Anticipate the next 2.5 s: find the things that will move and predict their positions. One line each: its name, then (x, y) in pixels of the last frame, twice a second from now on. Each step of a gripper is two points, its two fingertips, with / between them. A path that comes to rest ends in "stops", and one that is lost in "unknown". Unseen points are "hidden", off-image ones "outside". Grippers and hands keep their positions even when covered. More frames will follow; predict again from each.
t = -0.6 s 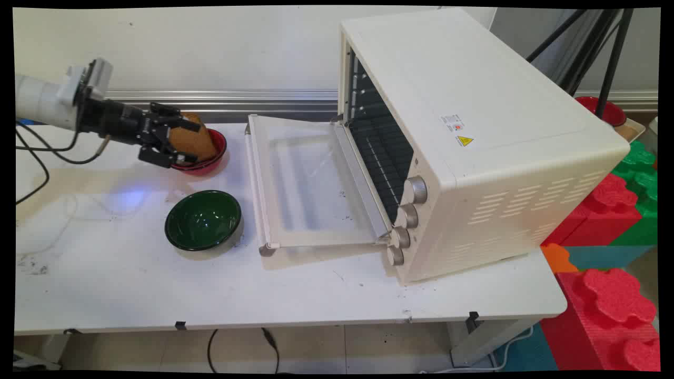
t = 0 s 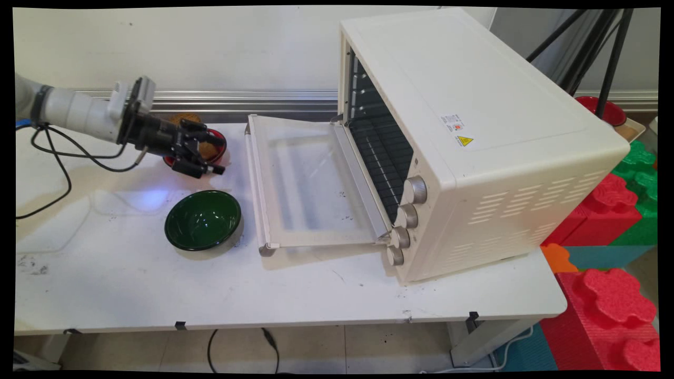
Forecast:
glass oven door with handle: (312, 183) (312, 183) (312, 182) (312, 174) (320, 163) (332, 148)
black robot gripper: (221, 142)/(223, 171) (235, 155)/(236, 171) (248, 164)/(247, 169) (250, 148)/(249, 153) (260, 126)/(259, 130) (274, 97)/(274, 102)

